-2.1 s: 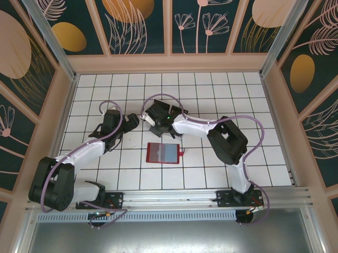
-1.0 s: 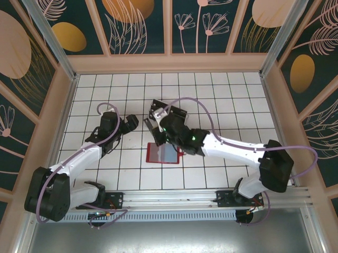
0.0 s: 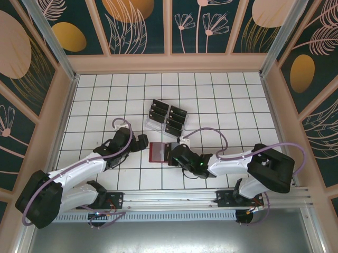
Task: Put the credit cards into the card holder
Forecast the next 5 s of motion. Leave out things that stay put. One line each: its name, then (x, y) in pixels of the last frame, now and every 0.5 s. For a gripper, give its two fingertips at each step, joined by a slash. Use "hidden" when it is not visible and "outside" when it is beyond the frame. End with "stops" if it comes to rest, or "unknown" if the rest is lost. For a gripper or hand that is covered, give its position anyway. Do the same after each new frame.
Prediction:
black credit card: (167, 152) (169, 151) (169, 150) (174, 143) (166, 144) (166, 150) (167, 157) (167, 158) (168, 153) (167, 150) (165, 151)
red card holder: (165, 153) (170, 151) (172, 149) (173, 150) (171, 151) (167, 153) (163, 154) stops
robot's left gripper: (127, 142)/(144, 138) (133, 145)/(151, 144) (135, 144)/(153, 144) (136, 144)/(153, 144) (136, 144)/(154, 144) (136, 144)/(154, 143) (135, 144)/(153, 143) (135, 143)/(153, 143) (135, 145)/(153, 144) (131, 153)/(148, 152) (131, 153)/(147, 153)
robot's right gripper: (171, 154)/(171, 154) (175, 151)/(175, 151) (172, 152)/(172, 152) (177, 145)/(177, 145) (169, 146)/(169, 146) (162, 151)/(162, 151) (163, 156)/(163, 156) (174, 160)/(174, 160) (177, 155)/(177, 155) (170, 151)/(170, 151) (169, 151)/(169, 151)

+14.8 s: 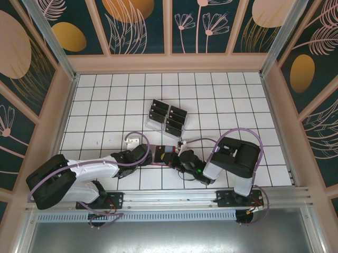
robot's left gripper: (130, 155)/(147, 153) (130, 155)/(147, 153) (128, 154)/(146, 152) (126, 153)/(143, 150) (124, 156)/(141, 154) (125, 154)/(142, 152) (125, 143)/(142, 141) (126, 144)/(143, 142) (126, 152)/(142, 151) stops
robot's right gripper: (163, 156)/(163, 156) (161, 155)/(161, 155) (160, 151)/(165, 154) (161, 151)/(168, 152) (160, 151)/(168, 152) (156, 153)/(164, 153) (165, 149)/(174, 149) (168, 150)/(172, 150) (167, 152)/(169, 152) (164, 152)/(166, 152) (161, 153)/(162, 153)

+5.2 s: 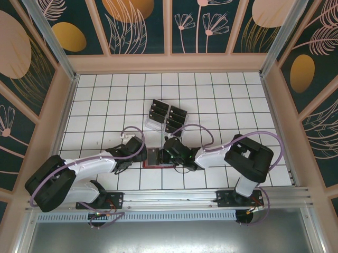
robot's left gripper: (126, 152)/(142, 151) (126, 152)/(143, 150) (126, 150)/(143, 147) (124, 154)/(141, 152) (124, 155)/(141, 153) (123, 155)/(140, 153) (123, 155)/(140, 153) (123, 155)/(140, 153) (125, 149)/(143, 147) (130, 144)/(148, 142) (132, 154)/(149, 154)
robot's right gripper: (159, 155)/(160, 155) (152, 154)/(158, 155) (159, 152)/(164, 153) (157, 156)/(160, 156) (156, 157)/(159, 157) (155, 158)/(158, 158) (155, 158)/(157, 158) (152, 157)/(155, 157) (155, 147)/(161, 148) (163, 149)/(170, 149) (163, 151)/(169, 151)

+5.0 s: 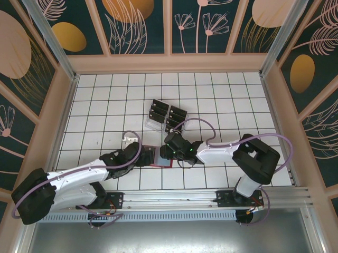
robot's left gripper: (132, 154)/(150, 154) (134, 156)/(152, 156) (136, 155)/(153, 155) (136, 155)/(154, 156) (135, 155)/(153, 157) (137, 159)/(154, 163) (139, 157)/(156, 161) (137, 157)/(154, 160) stops
robot's right gripper: (163, 151)/(169, 151) (159, 149)/(165, 149) (157, 150)/(163, 150) (156, 149)/(162, 150) (156, 149)/(162, 150) (154, 148)/(161, 150) (154, 148)/(160, 150) (154, 148)/(160, 150) (159, 146)/(165, 148) (161, 150)/(168, 151) (161, 150)/(168, 152)

